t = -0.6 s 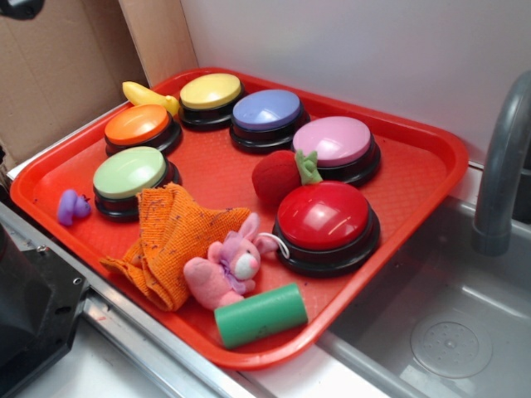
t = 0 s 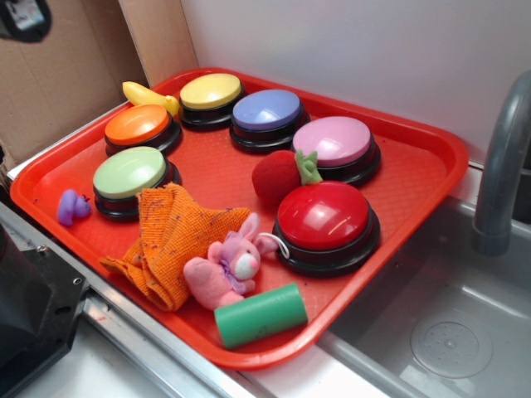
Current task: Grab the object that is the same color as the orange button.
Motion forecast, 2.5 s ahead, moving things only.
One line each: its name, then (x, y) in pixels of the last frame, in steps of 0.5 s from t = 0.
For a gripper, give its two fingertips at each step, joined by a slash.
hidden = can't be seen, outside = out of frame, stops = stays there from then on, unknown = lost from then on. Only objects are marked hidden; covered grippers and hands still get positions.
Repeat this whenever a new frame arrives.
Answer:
orange cloth: (172, 244) (171, 245) (171, 246) (170, 250) (169, 251) (168, 222)
robot's right gripper: outside/(35, 34) (50, 134)/(117, 131) (113, 218)/(178, 211) (145, 251)/(205, 246) (157, 249)/(187, 246) (155, 159)/(174, 158)

